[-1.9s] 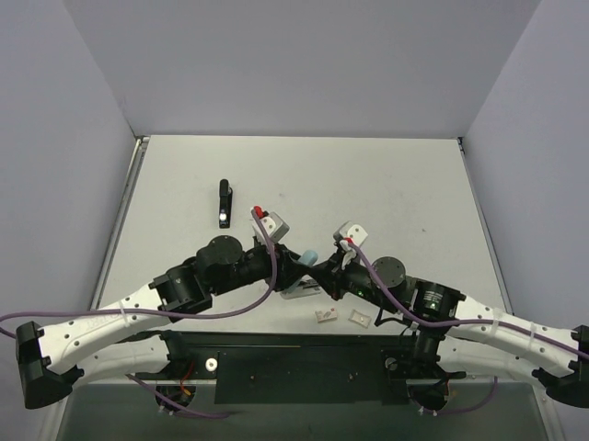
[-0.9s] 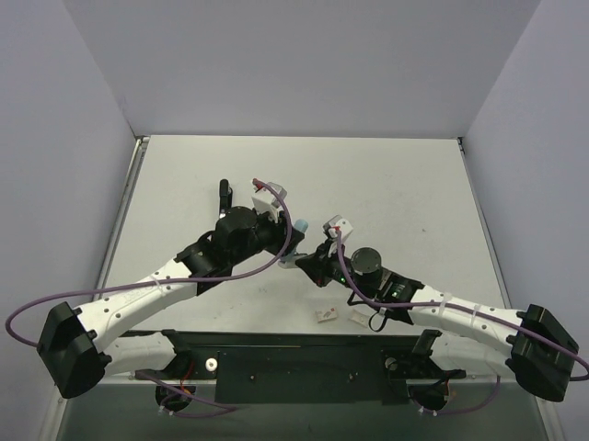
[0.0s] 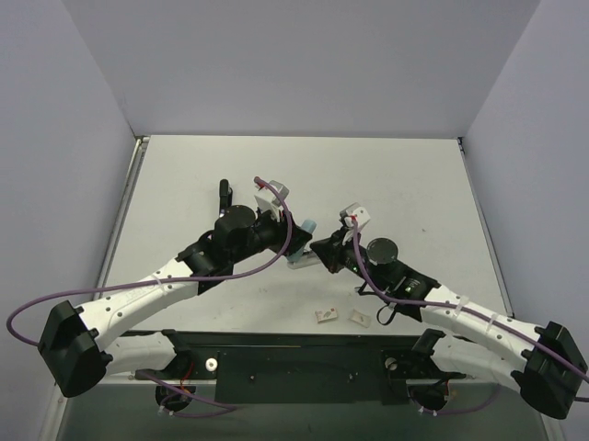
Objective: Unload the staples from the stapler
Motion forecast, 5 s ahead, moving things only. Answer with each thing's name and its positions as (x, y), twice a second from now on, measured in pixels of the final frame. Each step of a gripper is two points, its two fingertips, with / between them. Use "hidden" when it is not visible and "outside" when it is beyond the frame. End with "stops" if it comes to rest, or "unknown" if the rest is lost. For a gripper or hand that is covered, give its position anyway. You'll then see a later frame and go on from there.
light blue stapler: (302, 245) (302, 246) (302, 244) (301, 243) (301, 241) (300, 240) (299, 239) (292, 241) (288, 244) (284, 251) (280, 256)
small metal staple strip: hidden hidden hidden hidden (302, 275) (306, 279) (311, 284) (311, 284) (311, 284) hidden hidden
robot's left gripper: (302, 229)/(310, 234) (303, 230)/(311, 234) (303, 224)/(312, 228) (305, 221)/(314, 225) (306, 216)/(315, 220) (306, 215)/(316, 219) (303, 218)/(312, 223) (294, 224)/(302, 229) (289, 227)/(296, 233) (285, 233)/(291, 238) (280, 239)/(286, 244)
robot's right gripper: (311, 244)/(313, 242) (301, 245)/(303, 244) (296, 247)/(298, 246) (292, 249)/(294, 248) (291, 250)/(293, 249) (292, 250)/(294, 250) (298, 246)/(299, 245) (318, 252)/(320, 250) (311, 279)/(312, 278) (291, 286)/(292, 284) (286, 271)/(287, 269)

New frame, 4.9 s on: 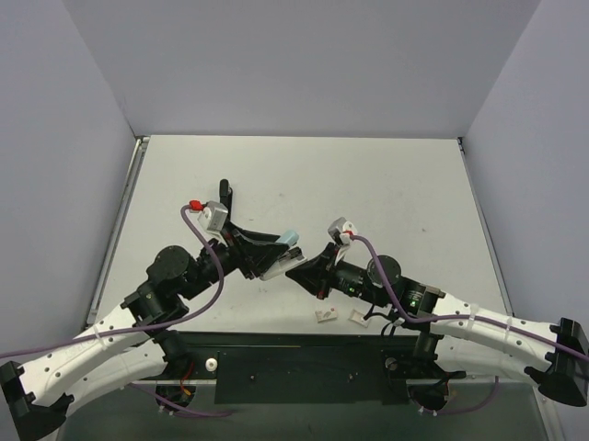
light blue stapler: (281, 255) (277, 261) (276, 263) (280, 260) (283, 257) (291, 261) (285, 230) (263, 210) (257, 195) (256, 201) (256, 201)
robot's left gripper: (281, 238)/(287, 243) (278, 245)/(284, 251) (278, 251)/(283, 256) (273, 237)/(278, 243) (281, 238)/(287, 245) (295, 249)/(301, 256) (282, 222)/(292, 225) (260, 199)/(270, 200) (252, 185)/(262, 185) (250, 196)/(259, 195) (250, 196)/(259, 194)
robot's right gripper: (286, 272)/(287, 270) (286, 267)/(287, 265) (283, 266)/(285, 263) (270, 253)/(271, 251) (280, 256)/(281, 253) (303, 268)/(304, 266) (318, 275)/(320, 273) (315, 285)/(317, 283) (312, 285)/(314, 284) (309, 286)/(310, 285) (306, 290)/(312, 283)

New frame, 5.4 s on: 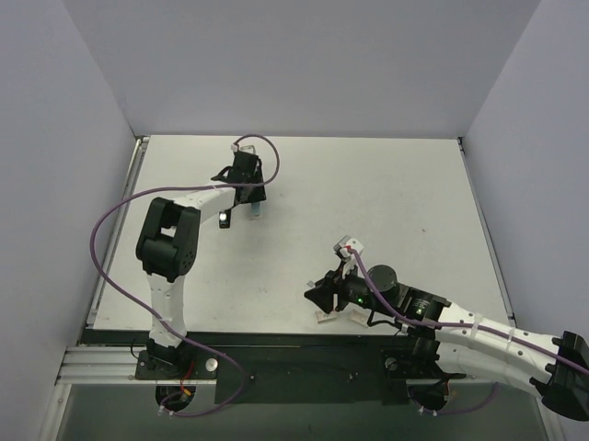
white staple box with red mark: (327, 315) (327, 315) (327, 315) (327, 315) (327, 315) hidden hidden hidden hidden hidden (280, 295)
robot's left gripper: (250, 198)/(262, 197) (245, 197)/(271, 196) (257, 211)/(284, 213) (262, 247)/(289, 252) (256, 262)/(281, 267) (253, 267)/(277, 273) (252, 268)/(277, 274) (251, 270)/(276, 275) (243, 269)/(268, 275) (226, 268)/(252, 271) (207, 261)/(233, 261)
robot's right gripper: (305, 293)/(314, 284) (310, 297)/(323, 285) (330, 295)/(347, 285) (345, 307)/(364, 299) (334, 316)/(352, 305) (323, 324)/(340, 310) (321, 329)/(338, 315) (317, 326)/(331, 314) (297, 316)/(311, 305) (273, 299)/(290, 288) (315, 299)/(337, 290)

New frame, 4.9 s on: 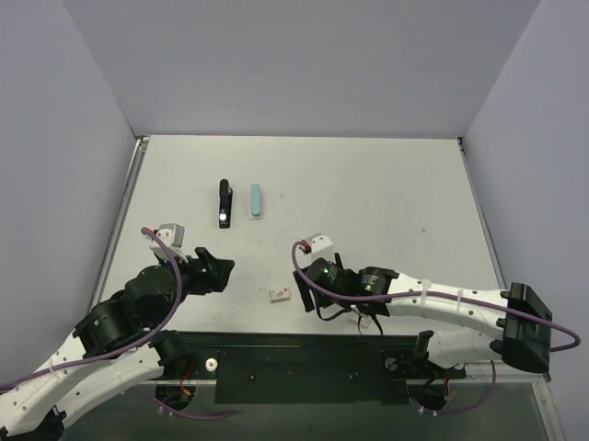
small open staple tray: (360, 318) hidden hidden hidden hidden hidden hidden (327, 294) stops
robot's right gripper: (303, 296)/(324, 286) (355, 317)/(377, 313) (361, 326)/(379, 324) (356, 329)/(373, 327) (352, 325)/(368, 322) (337, 312)/(353, 309) (323, 302)/(338, 295) (327, 294)/(348, 283) (312, 290)/(329, 274) (303, 291)/(315, 276) (303, 290)/(313, 278)

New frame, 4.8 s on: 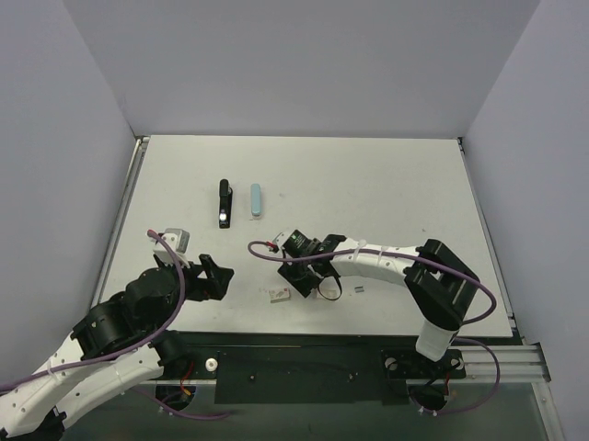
robot's right gripper: (303, 291)/(314, 278) (303, 288)/(312, 277) (304, 287)/(313, 278) (304, 286)/(311, 279) (306, 285)/(313, 279) (308, 284)/(313, 280) (311, 284)/(315, 282) (309, 275)/(313, 273) (320, 284)/(324, 283) stops

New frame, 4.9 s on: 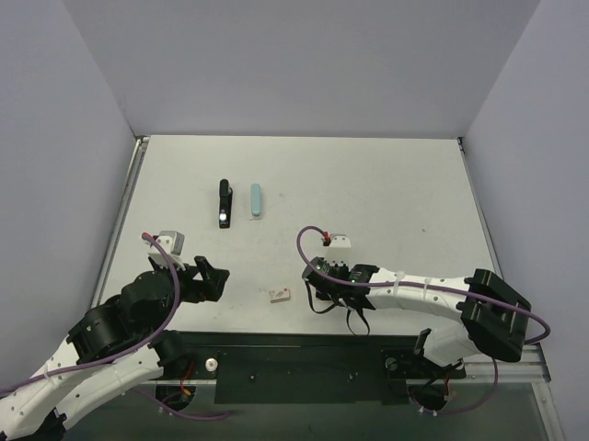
robot's right gripper: (321, 287)/(325, 287) (321, 289)/(326, 289) (321, 289)/(326, 290) (319, 289)/(328, 289) (340, 275)/(356, 278) (350, 285)/(367, 291) (349, 287)/(366, 294) (346, 280)/(362, 288) (344, 280)/(357, 285) (345, 285)/(357, 288) (349, 285)/(358, 287)

